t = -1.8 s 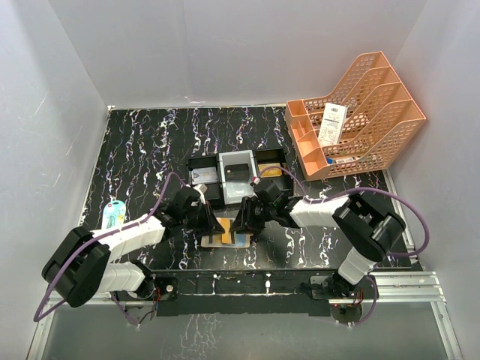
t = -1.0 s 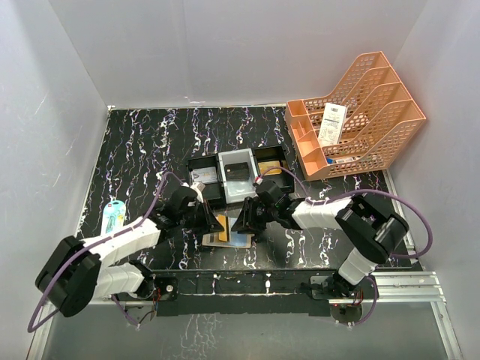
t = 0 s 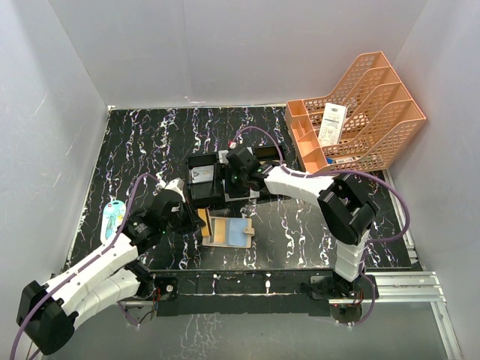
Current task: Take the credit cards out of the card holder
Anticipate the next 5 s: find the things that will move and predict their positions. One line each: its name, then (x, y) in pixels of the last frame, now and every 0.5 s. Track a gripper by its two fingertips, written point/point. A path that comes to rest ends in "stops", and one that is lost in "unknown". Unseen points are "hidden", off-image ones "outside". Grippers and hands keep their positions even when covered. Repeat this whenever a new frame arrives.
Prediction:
gold credit card: (204, 222) (203, 220) (200, 213) (206, 204) (212, 198) (215, 196) (216, 195) (216, 195) (218, 192) (230, 186) (245, 179)
robot's left gripper: (206, 223)/(206, 223) (204, 221)/(204, 221) (203, 218)/(203, 218) (204, 202)/(204, 202) (211, 197)/(211, 197) (213, 197)/(213, 197) (213, 196)/(213, 196) (213, 196)/(213, 196) (213, 197)/(213, 197) (193, 193)/(207, 191) (160, 195)/(184, 188)
robot's right gripper: (211, 195)/(228, 196) (207, 193)/(224, 193) (208, 186)/(225, 186) (226, 194)/(238, 198) (224, 192)/(230, 194) (221, 194)/(222, 195) (215, 195)/(215, 196) (215, 194)/(215, 194) (215, 193)/(215, 193) (236, 177)/(236, 177) (265, 169)/(265, 169)

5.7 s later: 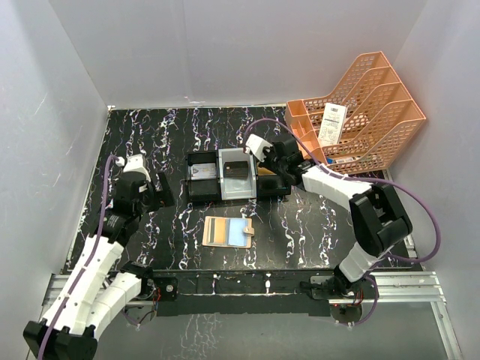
robot's right gripper: (269, 160)/(269, 160) (268, 158)/(268, 158) (267, 162)/(267, 162) (266, 166)/(267, 164) (267, 169)/(268, 165) (266, 168)/(268, 163) (262, 143)/(276, 129) (267, 141)/(290, 140) (225, 198)/(241, 203) (207, 222)/(222, 224) (215, 227)/(227, 228)

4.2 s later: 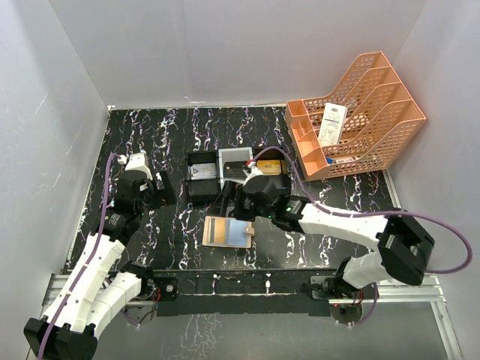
robot's left gripper: (148, 195)/(174, 190) (147, 195)/(172, 190) (164, 197)/(185, 193) (204, 224)/(211, 222) (209, 234)/(212, 233) (211, 236)/(212, 236) (212, 237)/(212, 237) (212, 237)/(212, 237) (209, 236)/(212, 235) (218, 230)/(222, 230) (219, 235)/(220, 235)
robot's right gripper: (209, 211)/(228, 214) (211, 225)/(225, 226) (215, 228)/(225, 229) (222, 228)/(227, 229) (222, 229)/(226, 230) (222, 229)/(225, 231) (226, 231)/(226, 231) (228, 227)/(228, 227) (233, 232)/(233, 232) stops

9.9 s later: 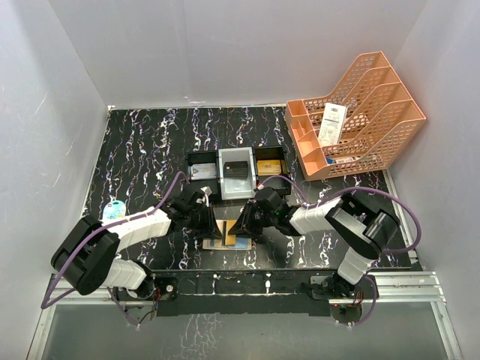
gold credit card: (229, 232) (231, 231) (233, 223) (240, 205) (254, 177) (263, 163) (266, 165) (267, 167) hidden hidden hidden
robot's left gripper: (221, 237)/(222, 236) (218, 236)/(219, 236) (207, 226)/(218, 225) (182, 209)/(207, 207) (154, 198)/(179, 192) stops
robot's right gripper: (229, 233)/(230, 234) (231, 231)/(231, 231) (233, 225)/(233, 225) (241, 201)/(241, 201) (250, 188)/(250, 188) (270, 151)/(270, 151) (272, 160)/(272, 160) (270, 164)/(270, 164) (268, 162)/(268, 162) (267, 170)/(268, 166) (267, 170)/(269, 164)

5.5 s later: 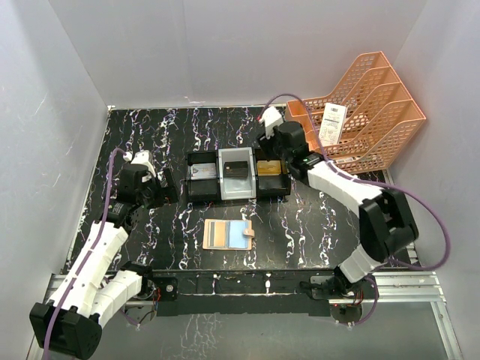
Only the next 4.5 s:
robot's left gripper: (154, 196)/(179, 191) (149, 196)/(174, 190) (143, 199)/(168, 191) (140, 202)/(166, 193) (140, 203)/(166, 194) (144, 204)/(169, 197) (145, 203)/(170, 195) (145, 203)/(171, 195) (176, 214)/(193, 205) (194, 228)/(200, 223)
robot's right gripper: (264, 145)/(274, 138) (251, 157)/(270, 161) (214, 214)/(235, 214) (210, 222)/(225, 222) (211, 230)/(225, 229) (210, 231)/(226, 230) (211, 231)/(225, 229) (212, 230)/(225, 229) stops

